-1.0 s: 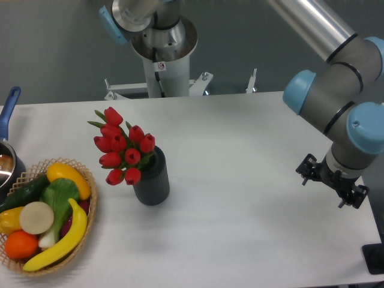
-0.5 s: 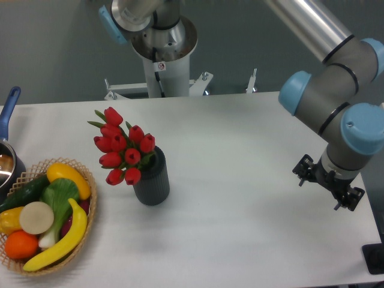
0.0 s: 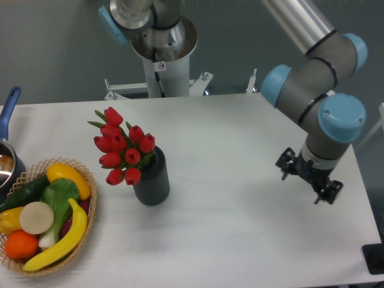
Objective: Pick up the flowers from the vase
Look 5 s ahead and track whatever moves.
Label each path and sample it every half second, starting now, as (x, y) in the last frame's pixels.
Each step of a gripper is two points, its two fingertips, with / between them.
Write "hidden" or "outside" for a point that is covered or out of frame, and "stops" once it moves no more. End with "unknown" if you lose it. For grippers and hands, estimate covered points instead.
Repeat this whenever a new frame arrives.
red tulip bouquet: (125, 148) (125, 148) (125, 148) (125, 148) (125, 148) (124, 148) (117, 144) (116, 149) (115, 144) (116, 129) (116, 115)
dark gray ribbed vase: (150, 176) (150, 176) (150, 176) (150, 176) (150, 176) (150, 177) (146, 177) (138, 168) (135, 163) (135, 162) (136, 160)
gripper: (316, 196)/(286, 174) (295, 195)/(263, 179) (249, 185)/(217, 165) (192, 165)/(163, 142) (157, 147)/(132, 124) (147, 153)/(124, 128) (135, 157)/(121, 141) (128, 151)/(128, 151) (130, 149)/(130, 149) (122, 131)/(122, 131) (122, 123)/(122, 123)

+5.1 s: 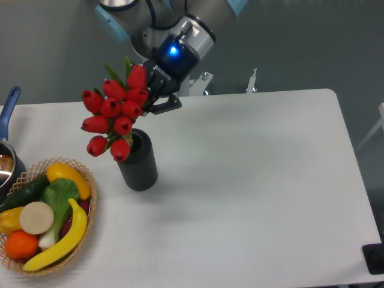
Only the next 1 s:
red tulip bouquet: (116, 112) (158, 116) (201, 120)
gripper: (124, 120)/(124, 120) (140, 108)/(140, 108) (174, 107)/(174, 107)

